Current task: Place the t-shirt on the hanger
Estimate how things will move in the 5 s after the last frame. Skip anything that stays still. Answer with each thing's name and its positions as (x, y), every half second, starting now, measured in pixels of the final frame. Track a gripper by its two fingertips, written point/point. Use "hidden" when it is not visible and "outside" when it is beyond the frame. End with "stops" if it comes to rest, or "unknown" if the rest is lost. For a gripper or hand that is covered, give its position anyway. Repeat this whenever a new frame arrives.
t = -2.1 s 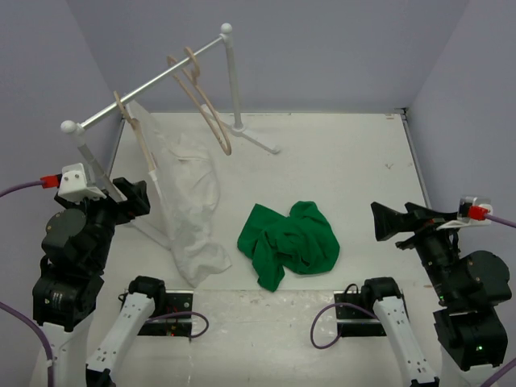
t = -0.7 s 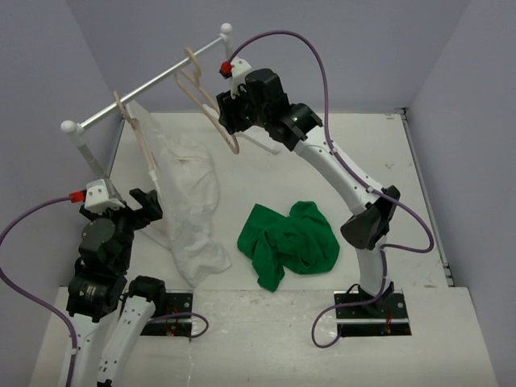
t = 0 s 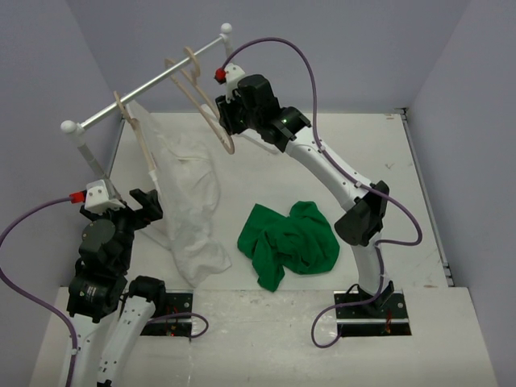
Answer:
beige hanger: (200, 98) (199, 105) (202, 102) (228, 97) (329, 117) (381, 128) (376, 141) (380, 138) (387, 135) (377, 134) (365, 135)
green t-shirt: (289, 243) (289, 243) (289, 243) (289, 243) (289, 243) (289, 243) (289, 243) (287, 237) (283, 229) (284, 231) (285, 234)
robot's left gripper: (122, 200)/(154, 190) (122, 200)/(154, 190) (124, 199)/(156, 190) (118, 169)/(153, 169) (208, 157)/(233, 169) (247, 218)/(266, 228) (267, 235)/(267, 235) (270, 188)/(270, 188) (277, 193)/(277, 193) (238, 248)/(255, 272) (250, 249)/(254, 252)
robot's right gripper: (221, 123)/(228, 118) (222, 128)/(223, 128) (223, 125)/(225, 124) (244, 121)/(245, 121) (342, 161)/(344, 161) (384, 173)/(385, 174) (375, 178)/(376, 179) (377, 178)/(378, 178) (381, 175)/(382, 175) (373, 172)/(374, 172) (364, 173)/(366, 173)

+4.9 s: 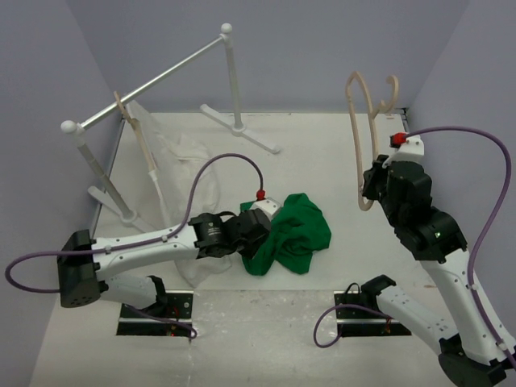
beige hanger: (368, 134) (359, 137) (355, 137) (353, 137) (337, 143) (322, 157) (308, 176) (303, 185) (295, 179) (290, 171) (299, 159)
green t-shirt: (285, 234) (285, 234) (285, 234) (285, 234) (284, 231) (280, 226) (275, 219) (274, 217) (275, 215) (270, 206) (263, 185)
robot's left gripper: (248, 240)/(256, 246) (254, 252)/(262, 256) (256, 264)/(264, 268) (254, 263)/(256, 263) (243, 242)/(243, 242) (234, 172)/(234, 172) (239, 146)/(239, 146) (242, 144)/(242, 144) (258, 142)/(258, 142) (289, 153)/(289, 153) (269, 130)/(276, 134)
robot's right gripper: (367, 172)/(368, 172) (360, 173)/(361, 174) (358, 174)/(360, 174) (357, 174)/(359, 174) (353, 179)/(354, 179) (337, 199)/(338, 198) (334, 215)/(335, 214) (334, 219)/(335, 219) (324, 216)/(325, 215) (312, 206)/(313, 205) (314, 201)/(315, 200)

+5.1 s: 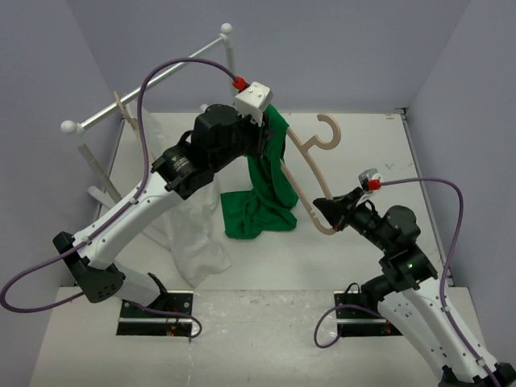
beige hanger: (301, 157) (296, 155) (295, 156) (306, 135) (293, 137) (288, 138) (285, 134) (288, 137) (287, 151) (274, 166) (269, 168)
green t-shirt: (262, 182) (260, 178) (260, 178) (277, 161) (270, 160) (267, 165) (266, 163) (268, 163) (265, 170) (252, 185) (246, 189)
robot's left gripper: (267, 130)/(274, 133) (269, 134)/(284, 142) (282, 138)/(282, 138) (291, 147)/(291, 147) (291, 138)/(291, 138) (276, 119)/(276, 119) (286, 131)/(286, 131) (256, 110)/(287, 129) (236, 95)/(251, 129) (245, 140)/(244, 170) (264, 166)/(263, 167)
robot's right gripper: (314, 200)/(315, 200) (315, 201)/(316, 200) (313, 197)/(313, 197) (317, 178)/(318, 177) (307, 173)/(308, 173) (304, 182)/(305, 182) (310, 172)/(311, 171) (309, 178)/(310, 177) (321, 188)/(322, 187) (324, 182)/(324, 181) (325, 186)/(325, 185)

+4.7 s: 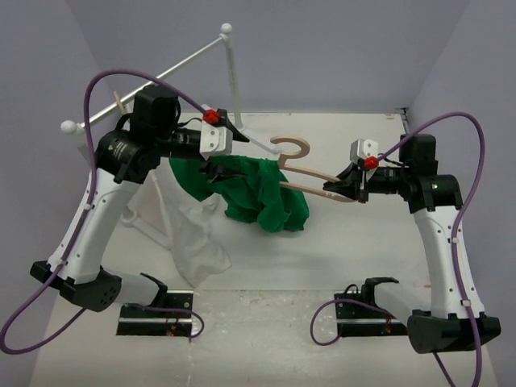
beige hanger: (269, 170) (269, 166) (269, 162) (269, 157) (272, 151) (272, 155) (273, 160) (275, 160) (276, 156) (282, 152) (288, 151)
green t-shirt: (246, 189) (247, 189) (247, 189) (247, 188) (248, 185) (267, 179) (286, 173) (283, 179) (280, 180) (283, 179) (285, 178)
robot's left gripper: (250, 143)/(248, 174) (264, 166)/(264, 167) (254, 161)/(254, 162) (257, 158)/(258, 159) (260, 152)/(261, 153) (257, 153)/(257, 154) (256, 161)/(256, 162) (262, 161)/(262, 162) (259, 159)/(259, 160) (276, 161)/(276, 162) (276, 156)/(276, 157)
robot's right gripper: (324, 187)/(324, 185) (325, 183)/(325, 182) (335, 163)/(361, 156) (305, 184)/(316, 186) (283, 196)/(285, 196) (348, 156)/(348, 157) (365, 118)/(366, 118) (340, 133)/(340, 133) (347, 130)/(348, 130) (305, 138)/(306, 138) (296, 151)/(314, 149)

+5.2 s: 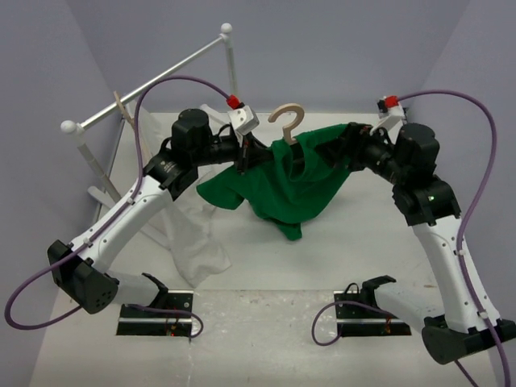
beige hanger: (289, 152) (298, 183) (303, 202) (308, 195) (324, 190) (331, 192) (331, 192) (333, 194) (322, 187) (316, 186) (311, 186)
green t-shirt: (285, 178) (298, 201) (299, 214) (304, 208) (316, 205) (322, 205) (320, 204) (316, 209) (322, 219) (312, 217) (304, 216)
robot's left gripper: (274, 154)/(275, 155) (280, 179)/(280, 181) (285, 197)/(284, 199) (282, 166)/(282, 195) (225, 121)/(247, 142) (248, 136)/(255, 145) (238, 129)/(238, 129) (210, 124)/(233, 123) (294, 124)/(294, 154) (329, 163)/(327, 172) (330, 172)/(329, 173)
robot's right gripper: (315, 148)/(337, 146) (331, 182)/(346, 161) (306, 177)/(310, 163) (309, 163)/(309, 162) (340, 150)/(341, 148) (347, 153)/(347, 152) (349, 153)/(350, 152) (353, 162)/(354, 161) (330, 153)/(330, 152) (324, 154)/(324, 153) (318, 163)/(328, 142)

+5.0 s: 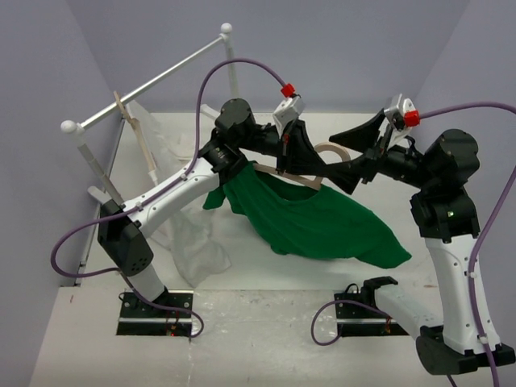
beige hanger: (311, 186) (287, 152) (282, 131) (278, 127) (276, 129) (273, 152) (275, 155) (276, 159) (271, 145) (238, 117) (210, 94)
green t-shirt: (304, 216) (282, 193) (271, 177) (275, 177) (268, 179) (273, 193) (273, 192) (286, 196) (283, 189) (256, 171) (232, 155)
robot's left gripper: (329, 172)/(329, 173) (296, 126)/(296, 126) (291, 107)/(291, 108) (284, 102)/(284, 102) (285, 106)/(285, 106) (283, 136)/(283, 136) (285, 139)/(285, 139) (287, 88)/(282, 117) (197, 42)/(228, 48) (86, 92)/(129, 96) (59, 108)/(106, 108)
robot's right gripper: (317, 166)/(330, 138) (362, 168)/(392, 162) (355, 176)/(365, 174) (379, 179)/(380, 179) (370, 169)/(394, 170) (333, 177)/(346, 147) (318, 175)/(320, 171) (319, 177)/(320, 176) (312, 161)/(313, 160) (271, 127)/(272, 126) (238, 105)/(239, 104)

